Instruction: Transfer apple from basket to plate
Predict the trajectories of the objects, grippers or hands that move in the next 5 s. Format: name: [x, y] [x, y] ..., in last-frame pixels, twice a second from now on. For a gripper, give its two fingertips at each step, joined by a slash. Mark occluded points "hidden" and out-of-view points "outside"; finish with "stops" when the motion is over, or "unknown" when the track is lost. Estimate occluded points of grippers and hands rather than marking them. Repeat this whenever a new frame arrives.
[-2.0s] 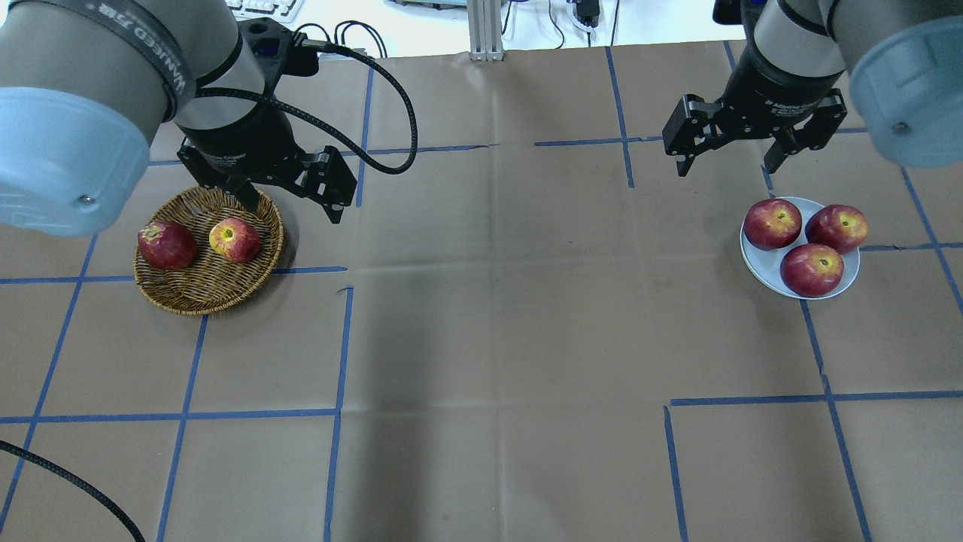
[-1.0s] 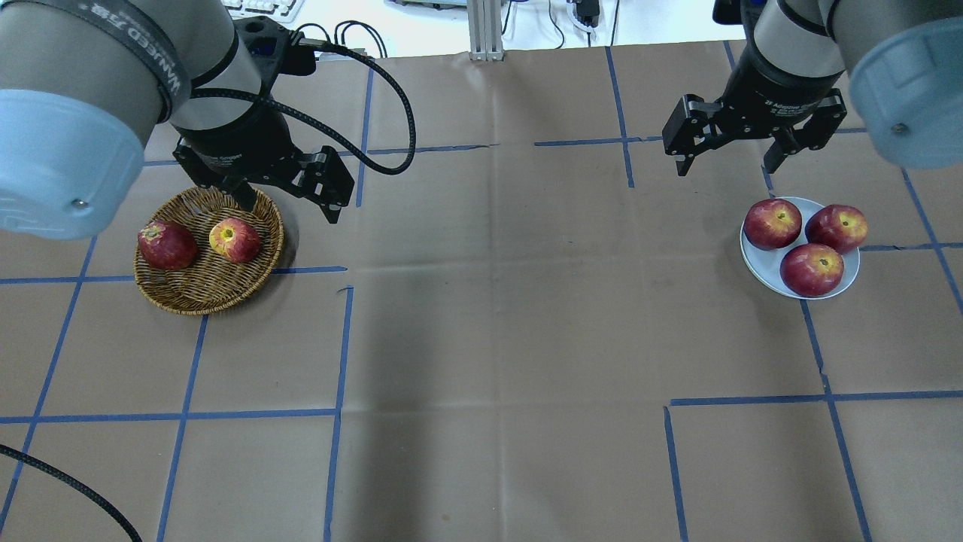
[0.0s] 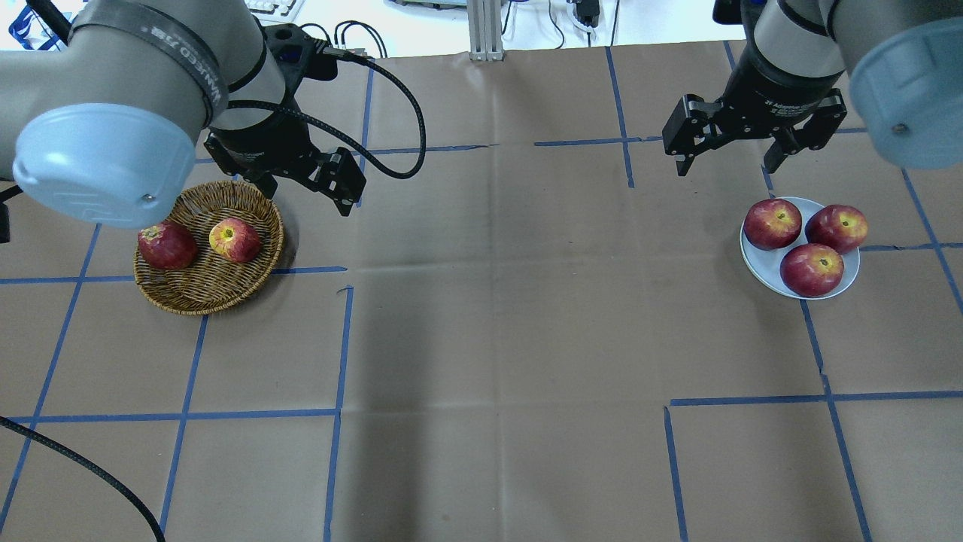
red-yellow apple: [235, 239] [235, 239] [235, 239] [233, 241] [253, 228] [274, 214] [341, 209] [446, 236] [484, 253] [490, 257] [494, 255]
robot's left gripper: [274, 194]/[343, 208] [220, 214]/[276, 233] [204, 227]/[248, 248] [215, 228]/[253, 252] [229, 238]/[256, 255] [233, 220]/[256, 232] [331, 207]/[360, 214] [439, 236]/[468, 242] [471, 253]/[499, 259] [477, 257]/[504, 263] [476, 255]/[512, 264]

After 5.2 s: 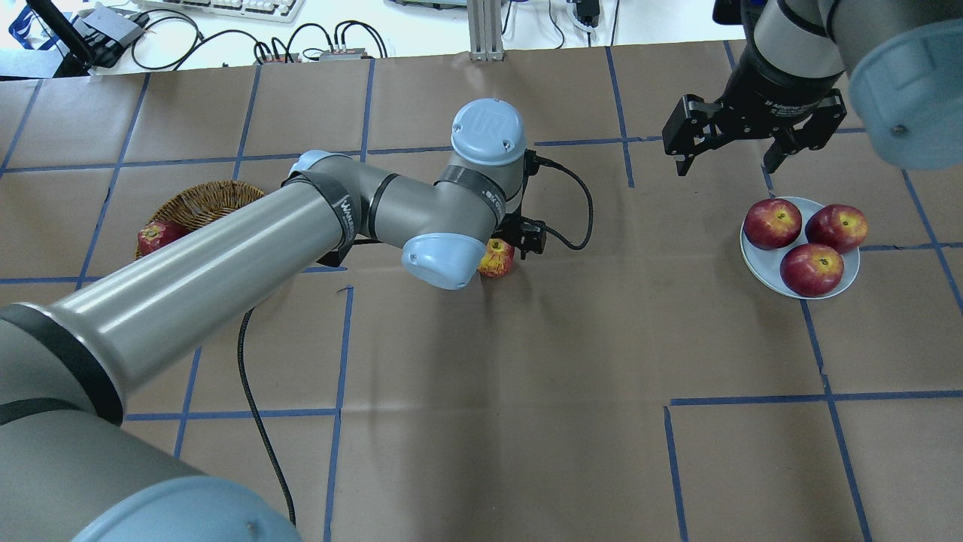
red-yellow apple: [495, 254] [495, 254] [495, 254] [495, 254] [495, 254] [495, 254] [495, 254] [495, 255] [495, 255] [501, 239] [612, 192]
robot's left gripper: [469, 241]/[520, 253] [404, 209]/[466, 222] [252, 215]/[329, 230] [189, 235]/[273, 245] stops
robot's right gripper: [683, 168]/[764, 166] [683, 168]/[763, 166] [672, 162]/[753, 162] [574, 165]/[648, 168] [485, 187]/[550, 191] [470, 223]/[528, 225] [470, 237]/[524, 240] [474, 253]/[526, 255] [478, 251]/[521, 253] [486, 237]/[518, 239] [579, 189]/[616, 189]

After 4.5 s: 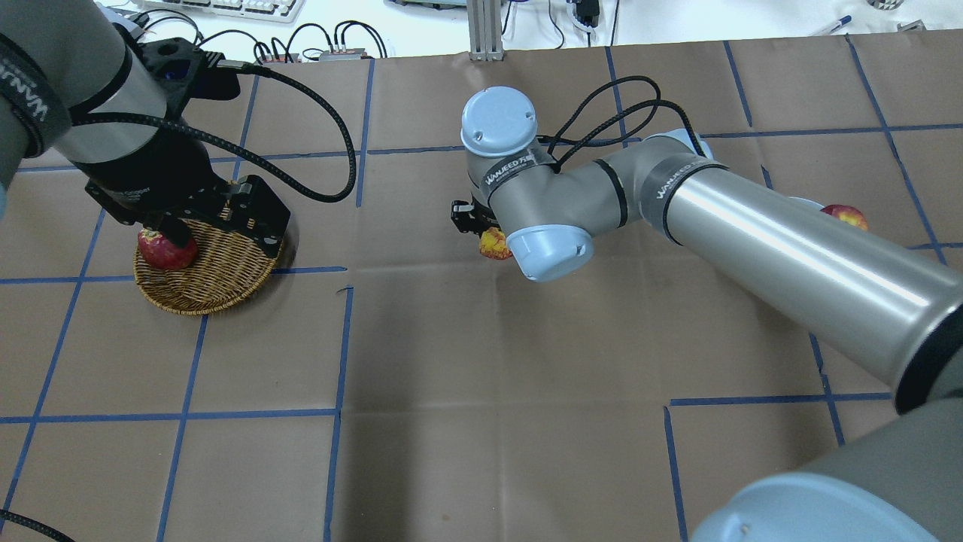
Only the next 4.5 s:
red-yellow apple: [501, 238] [619, 189] [712, 189] [800, 197] [832, 210] [829, 218] stops
robot's right gripper: [488, 234]/[520, 236] [590, 187]/[628, 186] [758, 167]/[798, 162] [819, 192]/[856, 184] [811, 215]/[845, 208] [812, 219]/[846, 212] [809, 211]/[864, 199] [821, 168]/[885, 154] [747, 170]/[821, 161] [687, 183]/[765, 177]

